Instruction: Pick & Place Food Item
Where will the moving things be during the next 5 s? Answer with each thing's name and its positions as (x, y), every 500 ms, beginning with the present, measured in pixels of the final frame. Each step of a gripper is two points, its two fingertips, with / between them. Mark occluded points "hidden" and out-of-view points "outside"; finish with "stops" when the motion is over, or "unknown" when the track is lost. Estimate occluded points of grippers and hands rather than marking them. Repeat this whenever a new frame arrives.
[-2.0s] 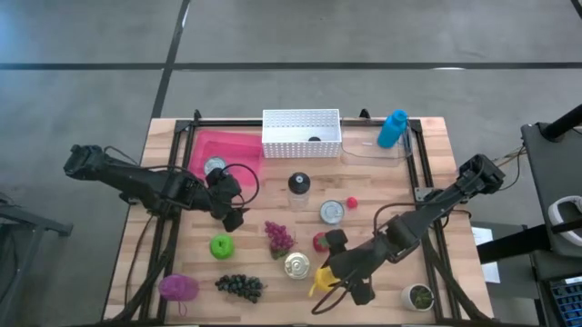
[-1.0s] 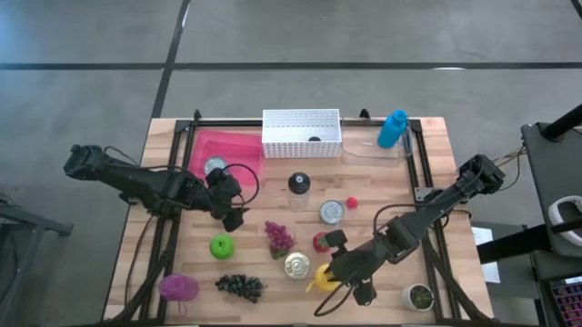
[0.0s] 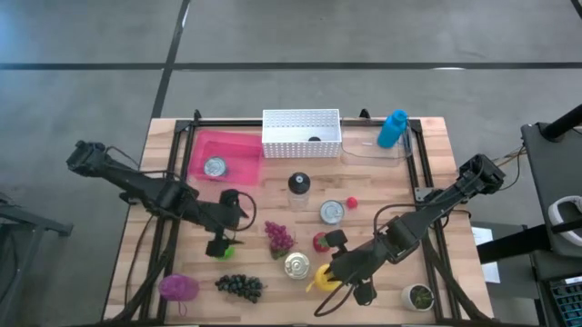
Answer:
yellow bottle: (326, 277) (328, 276) (333, 254) (336, 200) (346, 144) (364, 117) (363, 120) (361, 123) (360, 126) stops
robot's right gripper: (328, 280)/(326, 276) (330, 278)/(328, 274) (342, 255)/(340, 251) (355, 190)/(355, 185) (364, 133)/(367, 130) (377, 104)/(380, 103) (367, 105)/(371, 104) (365, 105)/(368, 104) (360, 107)/(363, 106) (363, 113)/(366, 112) (363, 115)/(369, 113)

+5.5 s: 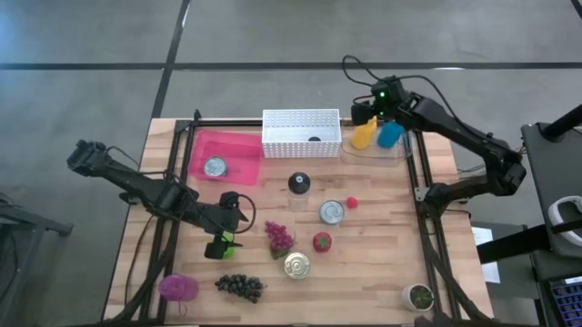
robot's right gripper: (361, 106)/(371, 103) (344, 123)/(352, 116) (334, 185)/(337, 175) (335, 213)/(337, 202) (345, 218)/(347, 208) (357, 215)/(359, 207) (353, 211)/(357, 202) (352, 210)/(357, 198) stops

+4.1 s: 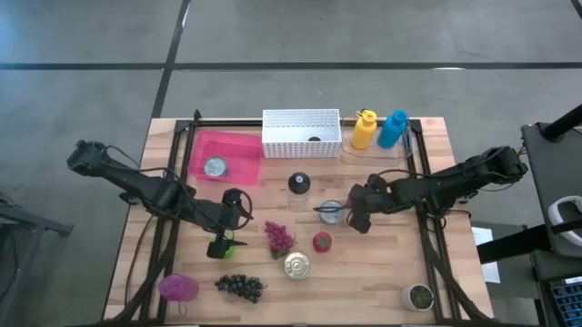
robot's right gripper: (352, 208)/(357, 197) (353, 207)/(358, 196) (348, 208)/(353, 197) (350, 207)/(354, 196) (346, 208)/(350, 199) (346, 208)/(350, 199) (346, 204)/(349, 195) (331, 178)/(335, 168) (328, 137)/(336, 130) (320, 132)/(328, 126) (316, 131)/(324, 125)

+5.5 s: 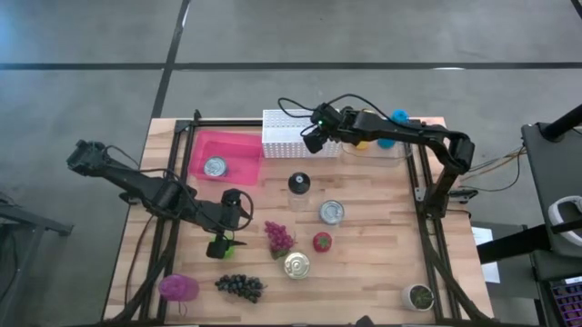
robot's left gripper: (251, 219)/(246, 244) (251, 219)/(246, 244) (251, 219)/(246, 244) (251, 219)/(246, 244) (251, 219)/(246, 244) (251, 219)/(247, 243) (251, 218)/(247, 243) (252, 218)/(248, 243) (253, 217)/(249, 242) (260, 214)/(257, 238) (260, 211)/(259, 234)
robot's right gripper: (317, 131)/(325, 125) (316, 131)/(326, 124) (316, 131)/(328, 122) (317, 137)/(329, 126) (313, 174)/(321, 160) (315, 198)/(321, 182) (318, 214)/(322, 196) (322, 216)/(326, 200) (321, 217)/(327, 201) stops

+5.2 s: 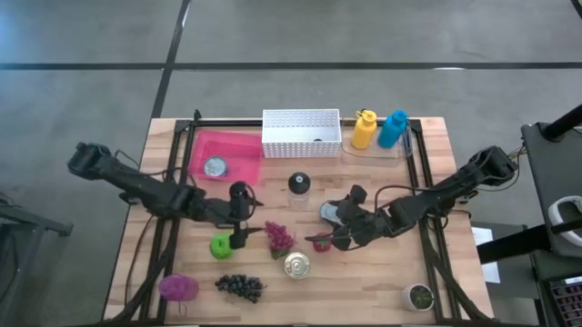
clear bottle with black cap: (298, 191) (298, 191) (298, 191) (299, 190) (303, 189) (309, 187) (317, 185) (323, 184) stops
robot's left gripper: (264, 205)/(265, 228) (271, 195)/(274, 216) (275, 193)/(279, 213) (284, 186)/(289, 205) (293, 188)/(299, 207) (298, 185)/(304, 203) (305, 185)/(311, 203) (311, 185)/(317, 203) (313, 182)/(319, 200) (306, 182)/(312, 199) (287, 178)/(291, 195)

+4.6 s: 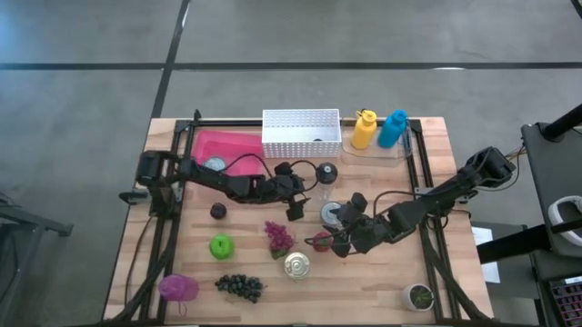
robot's left gripper: (303, 181)/(308, 199) (283, 179)/(287, 196) (263, 185)/(265, 199) (259, 187)/(260, 200) stops
robot's right gripper: (323, 226)/(329, 212) (323, 226)/(329, 212) (323, 225)/(329, 211) (330, 206)/(337, 191) (328, 184)/(337, 171) (325, 176)/(334, 164) (322, 172)/(332, 162) (321, 173)/(328, 164) stops

